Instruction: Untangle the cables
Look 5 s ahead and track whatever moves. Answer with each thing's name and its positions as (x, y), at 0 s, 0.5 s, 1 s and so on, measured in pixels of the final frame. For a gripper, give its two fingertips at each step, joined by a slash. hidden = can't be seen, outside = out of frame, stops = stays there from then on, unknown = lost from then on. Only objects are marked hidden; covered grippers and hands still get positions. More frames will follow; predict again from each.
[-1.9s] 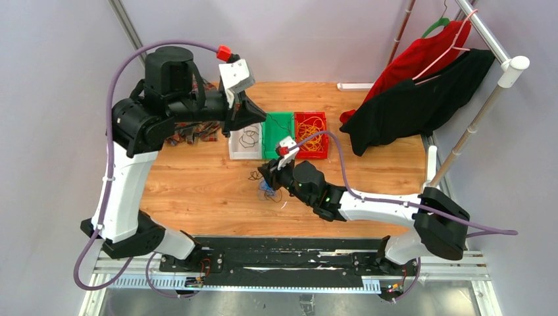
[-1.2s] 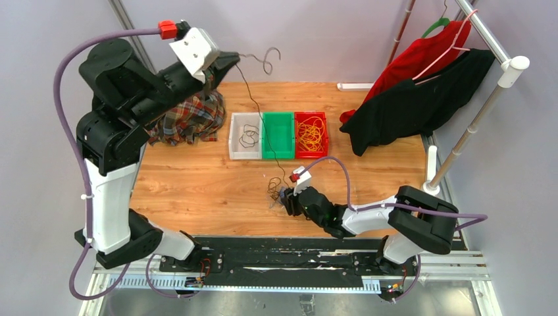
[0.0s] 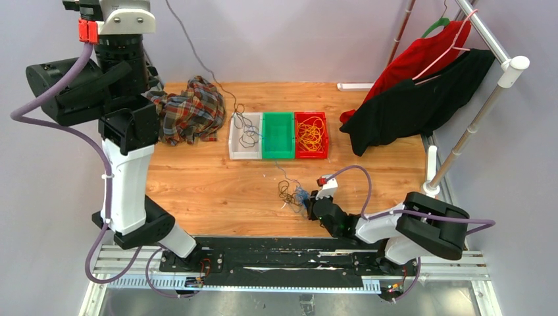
long dark cable: (225, 96) (183, 57) (186, 51) (215, 64) (237, 79) (239, 100) (243, 118) (248, 130) (249, 136) stops
short dark cable: (287, 193) (301, 188) (302, 188) (296, 192) stops
blue cable: (301, 197) (318, 188) (318, 189) (308, 197) (301, 203) (301, 203) (302, 203) (303, 204) stops
blue cable: (301, 197) (318, 188) (318, 191) (309, 202) (303, 211) (304, 212) stops
robot's left gripper: outside outside outside outside (214, 27)/(214, 27) (217, 32)/(217, 32) (235, 68)/(235, 68) (240, 92)/(240, 92) (239, 105)/(239, 105) (242, 125)/(242, 125) (245, 130)/(247, 133)
robot's right gripper: (305, 200)/(306, 200) (323, 195)/(323, 195) (328, 193)/(328, 193) (305, 196)/(306, 196) (305, 197)/(305, 197) (306, 198)/(306, 198) (307, 199)/(307, 198) (307, 199)/(308, 199) (305, 188)/(318, 182) (310, 182)/(323, 178) (314, 184)/(327, 180)

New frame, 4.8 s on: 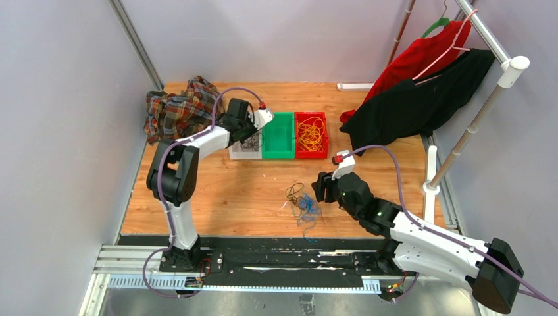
robot's left gripper: (246, 131)/(246, 131) (242, 113)/(251, 127) (253, 124)/(260, 139) (260, 130)/(263, 136) (258, 132)/(258, 132) (252, 131)/(252, 132) (255, 127)/(256, 132) (249, 134)/(249, 134) (246, 135)/(246, 135) (242, 121)/(249, 132) (261, 149)/(267, 165)

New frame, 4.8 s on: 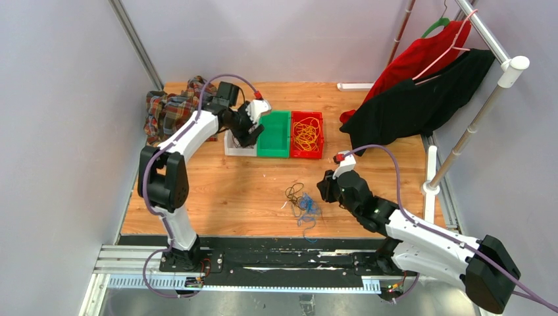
short dark cable: (295, 195) (295, 195) (295, 195) (293, 187) (290, 184) (279, 164) (265, 145) (248, 127) (243, 127) (243, 132) (243, 134)
robot's left gripper: (248, 128)/(257, 143) (278, 180)/(284, 193) (288, 189)/(294, 195) (290, 184)/(290, 184) (289, 176)/(289, 176) (288, 172)/(288, 172) (259, 114)/(259, 114) (242, 104)/(242, 104) (239, 100)/(239, 100) (235, 118)/(239, 122) (230, 109)/(246, 123)
robot's right gripper: (318, 184)/(322, 183) (317, 187)/(322, 186) (317, 186)/(322, 185) (310, 188)/(319, 185) (295, 181)/(306, 175) (288, 179)/(297, 175) (302, 190)/(309, 188) (310, 191)/(321, 189) (312, 192)/(323, 189) stops

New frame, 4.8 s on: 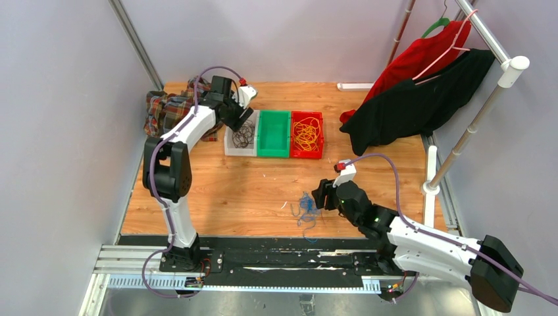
blue cable: (306, 205) (306, 205) (307, 206) (306, 205) (296, 190) (286, 182) (281, 177) (279, 172) (285, 172) (288, 155) (246, 75)
blue cable: (307, 214) (307, 214) (307, 214) (307, 214) (301, 209) (296, 209) (291, 206) (288, 204) (296, 208) (302, 210) (309, 213)
robot's left gripper: (230, 115)/(241, 126) (264, 142)/(274, 161) (296, 193)/(303, 206) (301, 200)/(303, 203) (292, 178)/(292, 178) (282, 175)/(282, 175) (281, 177)/(281, 177) (279, 178)/(279, 178) (276, 169)/(276, 169) (259, 117)/(259, 117) (213, 34)/(213, 34)
robot's right gripper: (313, 191)/(326, 189) (315, 194)/(327, 191) (323, 200)/(333, 199) (325, 211)/(335, 209) (314, 200)/(325, 196) (285, 177)/(297, 171) (280, 170)/(292, 164) (274, 164)/(286, 159) (294, 181)/(300, 179) (311, 191)/(311, 191) (322, 200)/(323, 200)

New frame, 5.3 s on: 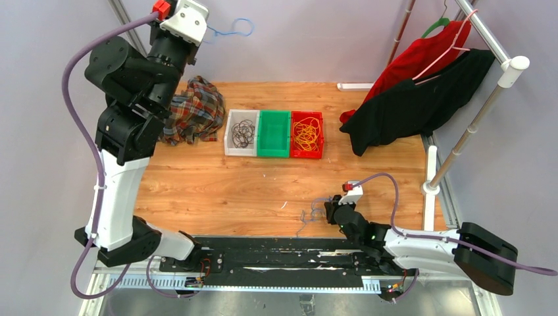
blue cable: (225, 33) (247, 85) (266, 98) (266, 101) (266, 102) hidden hidden (179, 30) (213, 46) hidden hidden
robot's left gripper: (190, 8)/(190, 8) (228, 38)/(228, 38) (261, 86)/(261, 86) (266, 94)/(266, 94) (254, 68)/(254, 68) (251, 57)/(251, 57) (252, 72)/(252, 72) (211, 63)/(211, 63) (221, 48)/(221, 48) (251, 82)/(251, 82) (265, 98)/(265, 98)

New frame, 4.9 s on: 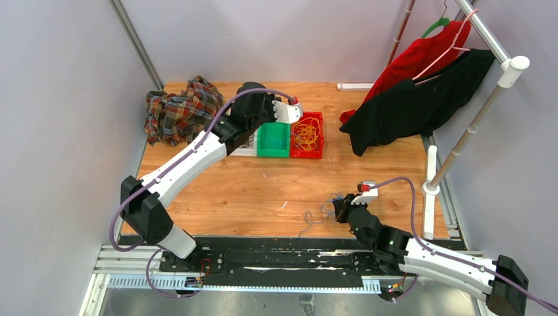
blue cable: hidden (289, 98) (286, 113) hidden hidden hidden hidden hidden hidden hidden hidden
blue cable: (323, 212) (323, 212) (323, 212) (323, 212) (324, 212) (325, 212) (325, 212) (325, 211) (318, 206) (305, 200) (300, 199)
robot's left gripper: (263, 98)/(263, 98) (273, 60)/(273, 60) (275, 82)/(275, 82) (273, 74)/(273, 74) (271, 76)/(271, 76) (267, 98)/(267, 98) (274, 114)/(274, 114) (276, 122)/(279, 130) (275, 122)/(283, 145) (293, 169)/(300, 186) (294, 165)/(299, 176)
robot's right gripper: (335, 199)/(335, 199) (335, 199)/(336, 199) (336, 199)/(336, 199) (336, 200)/(337, 200) (337, 200)/(337, 200) (338, 199)/(339, 199) (339, 201)/(340, 201) (339, 199)/(340, 199) (329, 192)/(330, 192) (305, 180)/(305, 180) (299, 182)/(299, 182)

